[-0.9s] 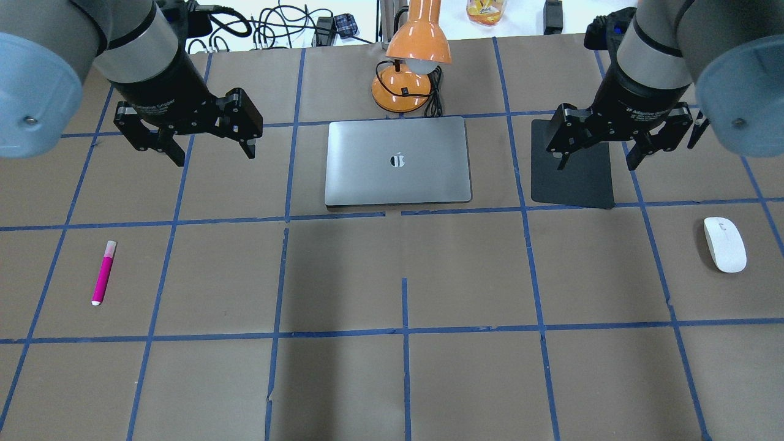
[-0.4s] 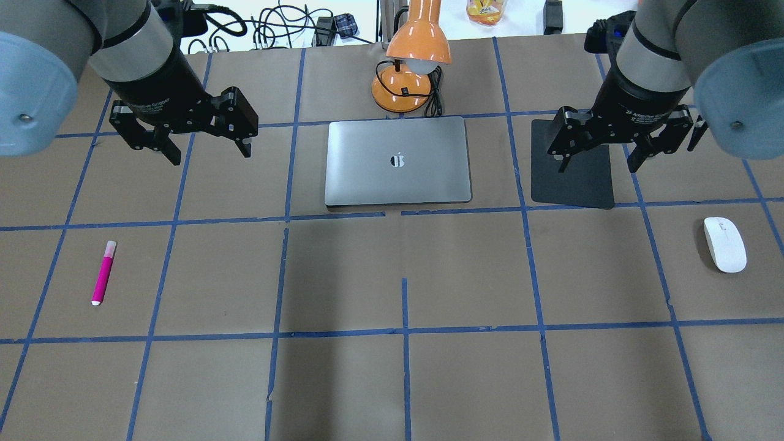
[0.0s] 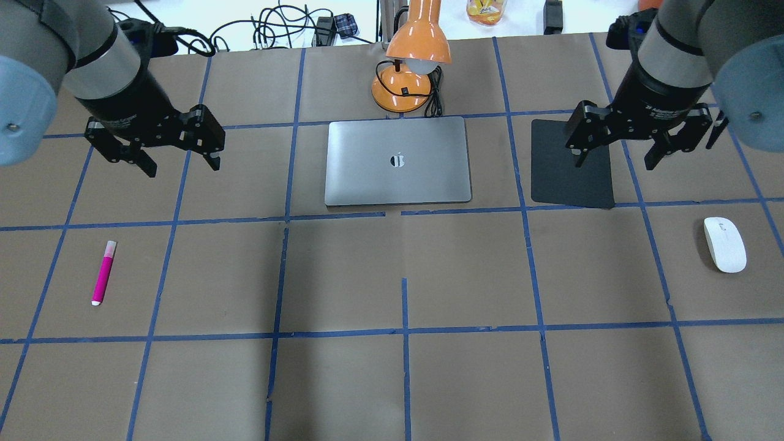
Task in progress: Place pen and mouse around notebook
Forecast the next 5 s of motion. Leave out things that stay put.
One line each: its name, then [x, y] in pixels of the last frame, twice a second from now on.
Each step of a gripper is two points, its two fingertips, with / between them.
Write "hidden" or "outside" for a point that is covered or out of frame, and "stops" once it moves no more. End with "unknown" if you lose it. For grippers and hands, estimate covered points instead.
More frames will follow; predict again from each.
pink pen: [104, 273] [104, 273] [104, 273] [104, 273] [104, 273] [104, 272] [102, 269] [159, 258] [225, 252] [318, 255] [351, 259]
robot's left gripper: [157, 173]/[216, 167] [102, 210]/[153, 208] [61, 249]/[107, 249] [74, 264]/[115, 263] [89, 269]/[116, 268] [101, 270]/[109, 270] [110, 263]/[118, 262] [180, 249]/[188, 246] [252, 252]/[260, 247] [312, 257]/[317, 249] [353, 264]/[355, 256]
robot's right gripper: [579, 164]/[644, 166] [664, 173]/[728, 180] [709, 214]/[765, 214] [722, 237]/[769, 229] [719, 238]/[764, 230] [709, 237]/[754, 233] [704, 240]/[748, 237] [704, 241]/[746, 239] [703, 242]/[741, 241] [707, 243]/[738, 242] [711, 238]/[741, 237]

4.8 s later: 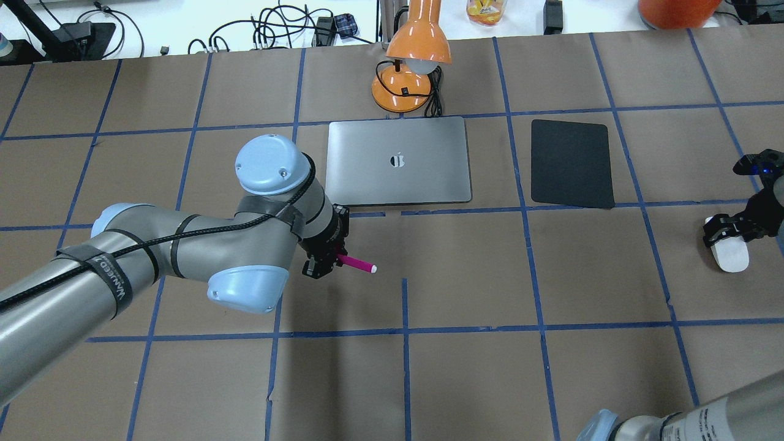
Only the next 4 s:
pink pen: [343, 260] [369, 258] [392, 261] [399, 265] stops
white computer mouse: [726, 244] [710, 210] [671, 174] [622, 151] [595, 148] [579, 154] [573, 157] stops
robot's left gripper: [344, 263]/[347, 255] [366, 266]/[366, 258] [392, 263]/[392, 255] [391, 264]/[394, 241] [354, 222]/[386, 186] [285, 198]/[339, 179] [219, 175]/[280, 173] [202, 149]/[262, 148] [202, 146]/[263, 145]
robot's right gripper: [710, 241]/[739, 240] [704, 214]/[736, 212] [647, 167]/[678, 165] [594, 145]/[624, 144] [568, 146]/[596, 147] [561, 153]/[588, 153] [555, 147]/[596, 146] [562, 127]/[611, 126] [579, 137]/[640, 136]

